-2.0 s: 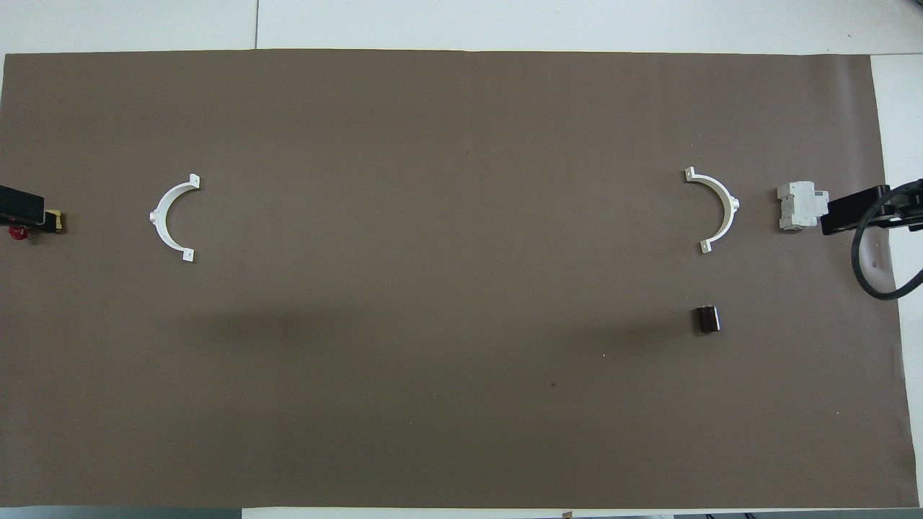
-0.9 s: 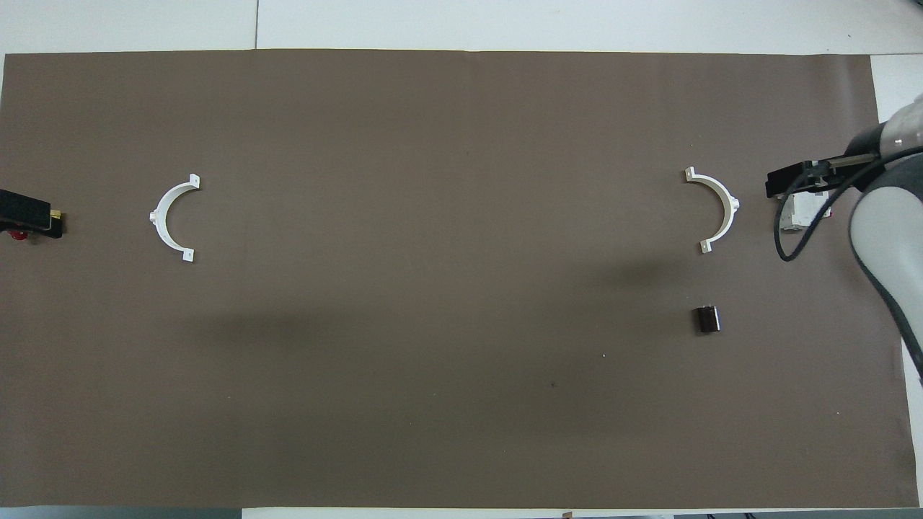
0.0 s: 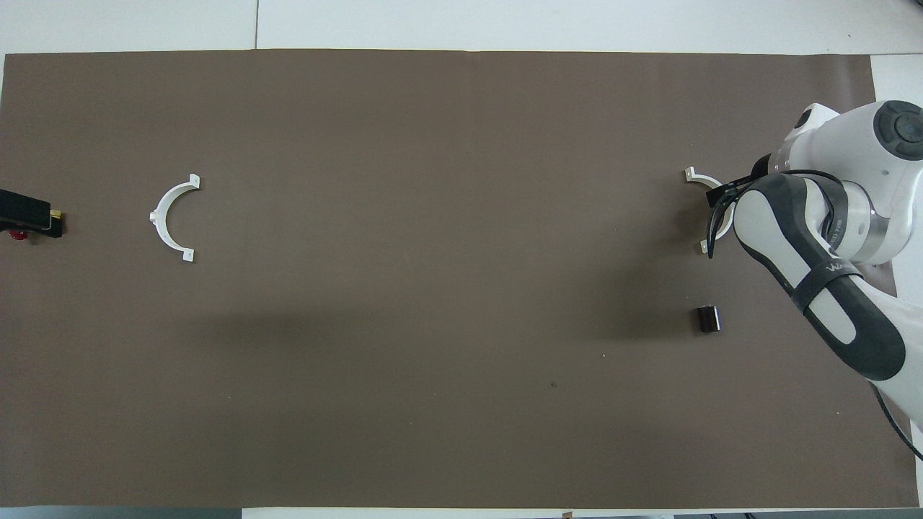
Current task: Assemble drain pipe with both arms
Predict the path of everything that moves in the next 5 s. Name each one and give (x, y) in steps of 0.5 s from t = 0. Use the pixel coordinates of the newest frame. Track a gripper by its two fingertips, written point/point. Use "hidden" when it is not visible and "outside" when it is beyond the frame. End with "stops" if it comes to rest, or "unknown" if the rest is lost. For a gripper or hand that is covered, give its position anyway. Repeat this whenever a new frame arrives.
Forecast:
white half-ring pipe clamp: (712, 211) (712, 211) (692, 209) (567, 196) (515, 217) (517, 225) (518, 231) stops
white half-ring pipe clamp: (175, 218) (175, 218) (175, 218) (175, 218) (175, 218) (175, 218) (175, 218) (175, 218) (174, 215) (196, 189) (292, 175)
robot's left gripper: (51, 228)/outside (52, 224)/outside (51, 223)/outside (54, 210)/outside (121, 204)/(59, 207) (149, 204)/(94, 205) (167, 212)/(116, 212) (165, 218)/(138, 218) (158, 215)/(146, 216) (175, 190)/(163, 191) (280, 179)/(268, 181)
robot's right gripper: (754, 187)/(714, 199) (743, 200)/(717, 208) (728, 197)/(718, 200) (576, 196)/(564, 197) (551, 215)/(540, 214) (542, 225)/(531, 226) (541, 228)/(530, 228) (540, 228)/(530, 229) (554, 224)/(517, 227) (644, 192)/(582, 191) (825, 224)/(742, 221)

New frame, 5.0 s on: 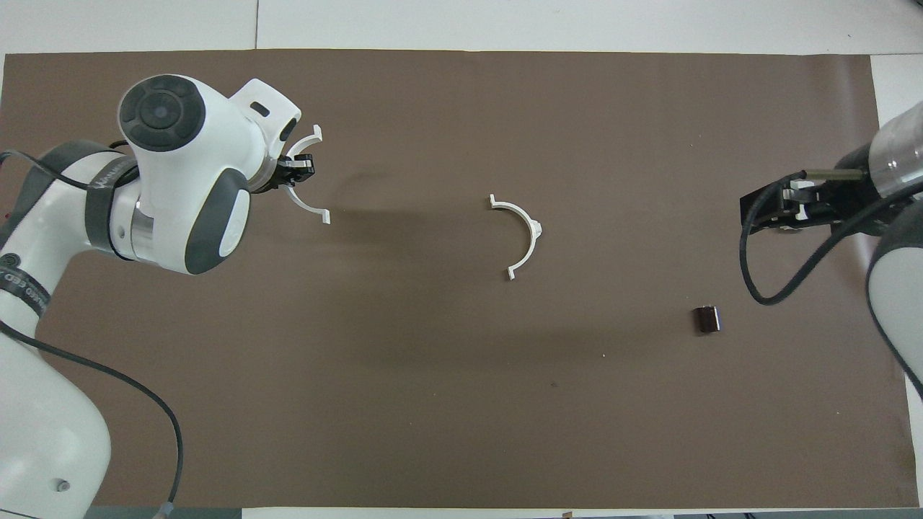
white half-ring pipe clamp: (303, 174) (399, 180) (444, 200) (471, 224) (480, 232) stops
robot's left gripper: (291, 178)/(279, 180) (388, 187)/(377, 190) (431, 214)/(421, 217) (457, 231)/(446, 235) (464, 239)/(454, 242) (468, 243)/(458, 246) (469, 244)/(459, 247) (469, 244)/(459, 247) (470, 243)/(459, 246) (484, 233)/(444, 246) (409, 208)/(357, 224)
robot's right gripper: (837, 230)/(753, 227) (841, 252)/(758, 251) (860, 236)/(779, 236) (875, 224)/(794, 227) stops

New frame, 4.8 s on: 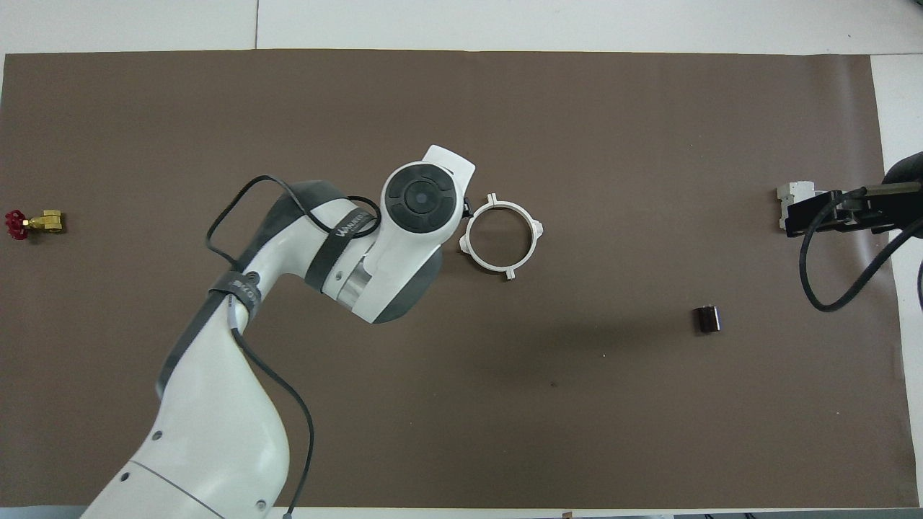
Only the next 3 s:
robot's left gripper: (452, 217)/(403, 234) (302, 196)/(244, 211) (173, 214)/(105, 224) (77, 226)/outside (53, 220)/outside (37, 222)/outside (41, 223)/outside
robot's right gripper: (874, 224)/(793, 227) (875, 223)/(794, 227) (895, 228)/(812, 230) stops

